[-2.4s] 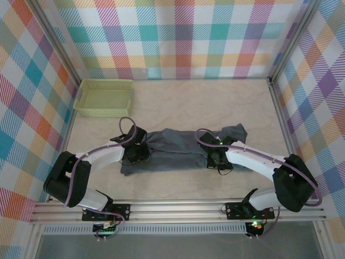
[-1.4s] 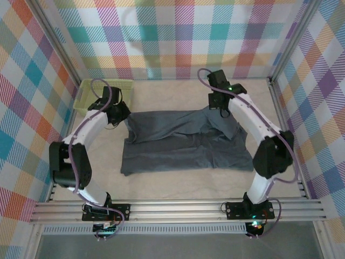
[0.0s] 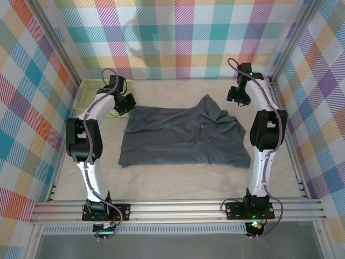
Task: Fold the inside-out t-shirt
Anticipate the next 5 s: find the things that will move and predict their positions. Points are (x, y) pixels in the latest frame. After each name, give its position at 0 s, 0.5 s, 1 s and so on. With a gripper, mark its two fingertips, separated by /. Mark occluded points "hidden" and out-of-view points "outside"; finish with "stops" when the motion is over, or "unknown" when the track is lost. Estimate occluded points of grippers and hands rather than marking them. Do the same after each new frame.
gray t-shirt: (185, 136) (185, 136) (186, 135) (187, 134) (188, 130) (190, 127) (192, 135) (191, 139) stops
robot's left gripper: (133, 108)/(133, 108) (133, 109)/(133, 109) (133, 109)/(133, 109) (132, 111)/(132, 111) (131, 110)/(132, 110) (130, 103)/(130, 103) (126, 122)/(126, 121) (125, 134)/(126, 133) (124, 138)/(125, 137) (116, 146)/(123, 142) (134, 140)/(142, 137)
robot's right gripper: (230, 100)/(240, 103) (219, 110)/(227, 114) (225, 103)/(225, 103) (230, 86)/(231, 86) (227, 74)/(227, 74) (230, 80)/(231, 80) (235, 99)/(236, 99) (242, 127)/(243, 127) (246, 142)/(246, 142) (242, 138)/(255, 146) (229, 133)/(241, 140)

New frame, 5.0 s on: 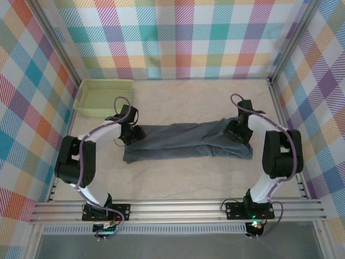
gray t-shirt: (190, 141) (190, 141) (189, 142) (189, 144) (203, 146) (187, 152) (177, 154) (176, 154) (173, 153) (175, 155) (178, 156)
robot's left gripper: (134, 140)/(142, 137) (130, 145)/(139, 140) (130, 146)/(139, 142) (132, 152)/(142, 148) (149, 154)/(160, 151) (147, 160)/(153, 158) (147, 161)/(151, 159) (147, 160)/(151, 158) (135, 154)/(144, 151) (156, 150)/(166, 149) (142, 164)/(143, 163)
robot's right gripper: (229, 133)/(241, 139) (233, 133)/(249, 142) (226, 135)/(239, 140) (236, 137)/(238, 138) (248, 121)/(250, 121) (200, 129)/(201, 129) (163, 138)/(165, 138) (156, 142)/(160, 142) (164, 133)/(177, 131) (181, 135)/(193, 135) (192, 143)/(201, 144)

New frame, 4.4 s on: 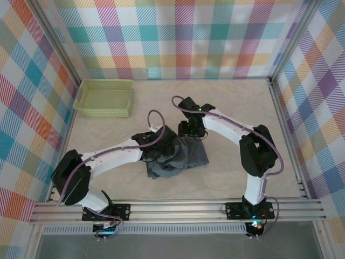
gray t-shirt: (175, 154) (178, 156) (181, 157) (185, 156) (187, 155) (190, 153) (191, 152) (190, 154) (190, 154) (187, 148) (187, 149)
robot's left gripper: (157, 148)/(170, 147) (145, 161)/(145, 161) (147, 156)/(148, 156) (156, 126)/(164, 125) (161, 144)/(170, 142) (176, 140)/(177, 140) (167, 147)/(168, 147) (158, 132)/(169, 129) (167, 132)/(170, 132) (162, 122)/(163, 121) (154, 127)/(161, 126)
robot's right gripper: (182, 134)/(194, 134) (190, 141)/(199, 142) (203, 159)/(211, 161) (198, 153)/(209, 156) (192, 132)/(202, 133) (197, 134)/(200, 135) (200, 129)/(202, 129) (195, 122)/(204, 123) (197, 125)/(199, 125) (196, 117)/(199, 116) (194, 117)/(200, 117)

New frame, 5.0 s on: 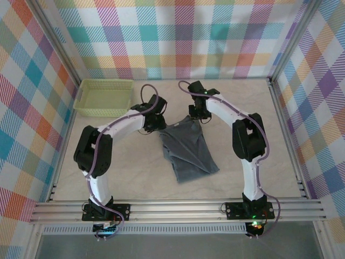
gray t-shirt: (187, 149) (187, 149) (187, 149) (187, 149) (187, 149) (189, 145) (189, 144) (189, 143) (191, 142) stops
robot's left gripper: (154, 127)/(161, 125) (152, 145)/(161, 143) (153, 148)/(162, 146) (152, 149)/(161, 146) (151, 149)/(161, 147) (158, 152)/(167, 150) (172, 165)/(182, 165) (170, 166)/(178, 166) (169, 167)/(177, 167) (169, 167)/(177, 168) (160, 149)/(172, 146)
robot's right gripper: (195, 117)/(200, 117) (193, 120)/(199, 119) (192, 121)/(198, 120) (192, 121)/(197, 120) (195, 121)/(195, 121) (193, 111)/(195, 111) (194, 115)/(196, 115) (196, 115)/(196, 114) (199, 106)/(199, 106) (199, 106)/(202, 106) (202, 111)/(215, 112)

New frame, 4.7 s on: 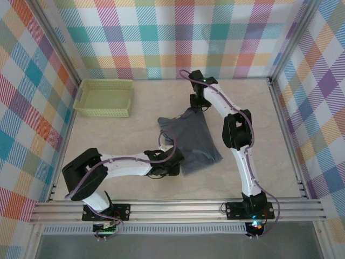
gray t-shirt: (191, 141) (192, 141) (192, 141) (190, 129) (188, 117) (187, 111) (187, 128) (187, 123) (186, 107) (187, 106) (188, 116)
robot's left gripper: (166, 167)/(175, 168) (163, 139)/(173, 135) (168, 137)/(176, 132) (178, 130)/(180, 129) (175, 123)/(175, 122) (172, 90)/(173, 90) (174, 126)/(175, 126) (173, 120)/(174, 120) (176, 97)/(177, 97) (174, 86)/(175, 87) (173, 113)/(174, 114)
robot's right gripper: (196, 106)/(205, 105) (202, 113)/(217, 116) (197, 119)/(211, 123) (196, 124)/(203, 126) (199, 117)/(200, 118) (200, 86)/(200, 86) (199, 118)/(200, 118) (200, 114)/(201, 114) (200, 94)/(201, 94) (199, 81)/(200, 81) (197, 108)/(197, 107)

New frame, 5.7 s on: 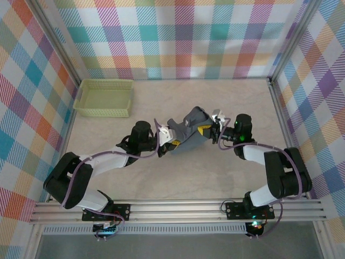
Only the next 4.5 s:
gray t-shirt: (189, 131) (188, 140) (188, 141) (188, 142) (187, 142) stops
robot's left gripper: (179, 142)/(179, 143) (177, 145)/(178, 145) (175, 144)/(177, 144) (163, 132)/(168, 131) (170, 131)/(171, 131) (165, 130)/(165, 130) (152, 130)/(156, 129) (160, 154)/(169, 151) (165, 154)/(179, 147) (176, 147)/(183, 144)
robot's right gripper: (199, 127)/(200, 126) (199, 134)/(200, 134) (196, 134)/(203, 135) (199, 127)/(208, 128) (199, 125)/(203, 125) (198, 123)/(201, 123) (199, 118)/(207, 118) (201, 132)/(210, 134) (199, 131)/(208, 133) (197, 136)/(203, 138)

